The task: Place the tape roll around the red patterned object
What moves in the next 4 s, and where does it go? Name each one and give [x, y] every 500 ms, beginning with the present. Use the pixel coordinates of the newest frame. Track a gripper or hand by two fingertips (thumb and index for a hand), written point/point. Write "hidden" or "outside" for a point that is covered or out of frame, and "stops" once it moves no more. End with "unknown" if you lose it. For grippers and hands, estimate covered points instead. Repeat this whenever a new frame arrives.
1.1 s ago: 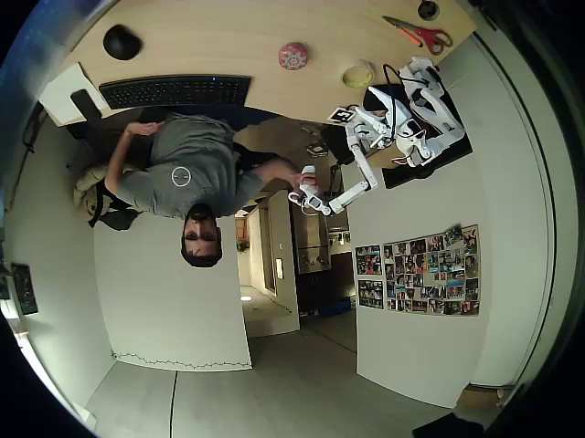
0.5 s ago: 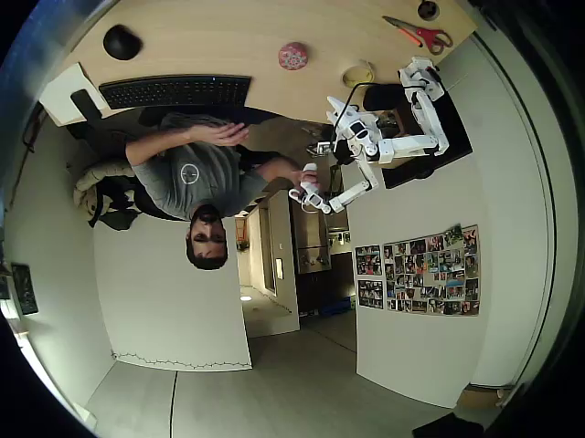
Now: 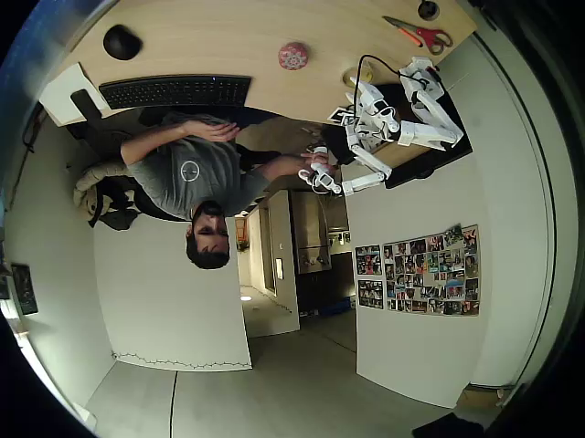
roll of masking tape: [357, 74] [356, 75] [344, 73] [332, 71] [318, 69] [300, 65] [298, 53] stops
white robot gripper: [351, 78]/[346, 93] [342, 79]/[343, 84] [333, 80]/[333, 85] [324, 81]/[323, 87] [313, 81]/[310, 88] [295, 82]/[292, 93] [304, 89]/[301, 118] [345, 99]/[336, 133] [345, 86]/[339, 115]
hand on the left: [228, 124]/[239, 129] [217, 124]/[230, 129] [201, 118]/[215, 122] [186, 112]/[200, 116] [173, 108]/[186, 112] [172, 109]/[183, 115] [172, 108]/[184, 115] [172, 108]/[185, 113] [195, 108]/[210, 107]
hand on the right: [323, 162]/[305, 173] [314, 164]/[297, 176] [307, 172]/[291, 183] [301, 179]/[285, 190] [296, 185]/[279, 195] [294, 185]/[277, 196] [301, 183]/[278, 199] [323, 178]/[303, 195] [319, 175]/[297, 191]

